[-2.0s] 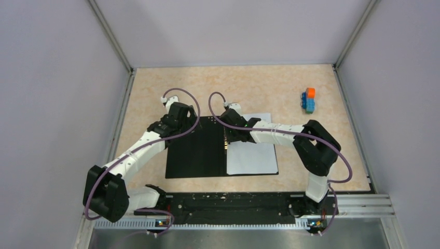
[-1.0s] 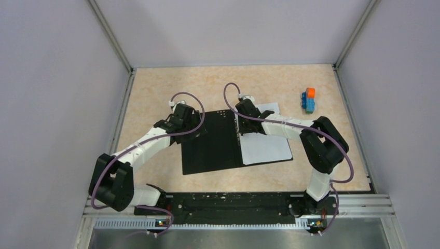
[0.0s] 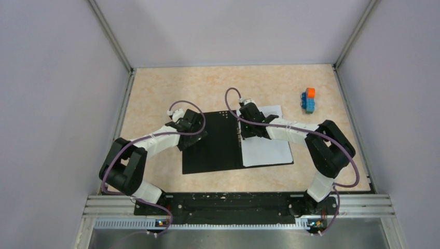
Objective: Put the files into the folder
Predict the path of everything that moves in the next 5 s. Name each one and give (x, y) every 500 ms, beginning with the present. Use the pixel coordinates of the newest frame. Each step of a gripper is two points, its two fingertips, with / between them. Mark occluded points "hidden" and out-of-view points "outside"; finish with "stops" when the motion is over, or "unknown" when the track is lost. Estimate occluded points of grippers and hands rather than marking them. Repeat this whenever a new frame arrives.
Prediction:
robot's left gripper: (186, 145)/(202, 135) (186, 145)/(201, 135) (186, 145)/(201, 135) (186, 145)/(201, 135) (186, 145)/(201, 134) (186, 144)/(201, 134) (186, 144)/(201, 134) (180, 141)/(196, 132) (172, 151)/(188, 142) (173, 151)/(189, 142) (178, 151)/(195, 142)
robot's right gripper: (242, 133)/(243, 133) (243, 134)/(244, 134) (243, 135)/(245, 135) (243, 136)/(245, 136) (244, 138)/(245, 138) (245, 142)/(246, 142) (245, 140)/(248, 140) (234, 133)/(238, 132) (237, 137)/(240, 136) (242, 138)/(243, 138) (248, 132)/(249, 132)

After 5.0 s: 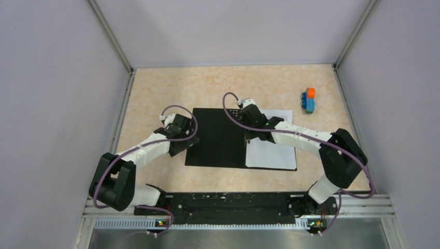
robot's left gripper: (179, 151)/(195, 142) (183, 144)/(198, 138) (193, 147)/(208, 143) (200, 151)/(211, 148) (200, 150)/(210, 146) (199, 149)/(210, 145) (199, 148)/(210, 144) (199, 148)/(210, 144) (199, 148)/(210, 144) stops
robot's right gripper: (248, 132)/(249, 132) (248, 136)/(248, 136) (253, 140)/(253, 140) (253, 140)/(254, 140) (251, 140)/(252, 140) (249, 142)/(253, 141) (247, 133)/(253, 131) (247, 132)/(250, 131) (247, 134)/(249, 133) (247, 134)/(248, 134) (250, 138)/(250, 138)

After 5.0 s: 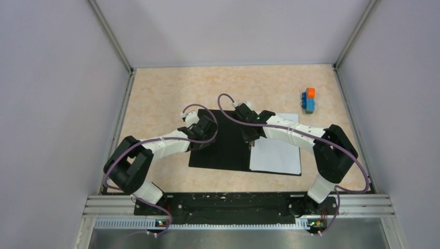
robot's left gripper: (199, 146)/(210, 140) (199, 146)/(210, 140) (200, 145)/(210, 140) (200, 145)/(210, 140) (200, 145)/(210, 139) (200, 144)/(210, 139) (200, 144)/(210, 138) (195, 147)/(211, 141) (189, 138)/(206, 132) (179, 137)/(196, 130) (182, 145)/(198, 138)
robot's right gripper: (250, 138)/(250, 138) (249, 141)/(249, 141) (250, 144)/(250, 144) (251, 145)/(251, 145) (250, 146)/(250, 146) (249, 147)/(249, 147) (246, 145)/(246, 145) (249, 141)/(253, 140) (250, 139)/(253, 139) (249, 138)/(252, 137) (253, 137)/(253, 137)

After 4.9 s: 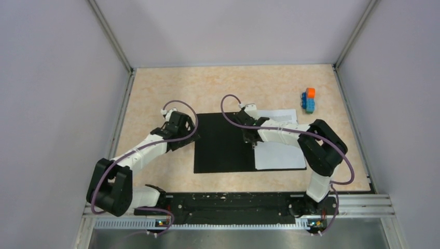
teal folder with black interior: (248, 140) (246, 140) (249, 139) (248, 138) (244, 136) (234, 137) (230, 137) (234, 136) (241, 138) (244, 141) (244, 141)
white paper sheets: (277, 139) (276, 136) (279, 135) (279, 136) (270, 140) (252, 140) (244, 140) (244, 140) hidden hidden hidden
robot's left gripper: (182, 144)/(197, 137) (190, 148)/(205, 141) (197, 146)/(211, 139) (200, 140)/(212, 133) (205, 132)/(215, 125) (207, 124)/(217, 119) (209, 121)/(219, 116) (227, 117)/(236, 114) (242, 131)/(253, 127) (231, 140)/(245, 137) (203, 115)/(222, 114)
robot's right gripper: (252, 137)/(252, 137) (251, 133)/(252, 133) (254, 132)/(254, 132) (254, 133)/(255, 133) (244, 138)/(245, 138) (219, 139)/(219, 139) (219, 128)/(225, 129) (251, 112)/(265, 114) (264, 112)/(281, 114) (261, 120)/(279, 121) (253, 118)/(274, 119)

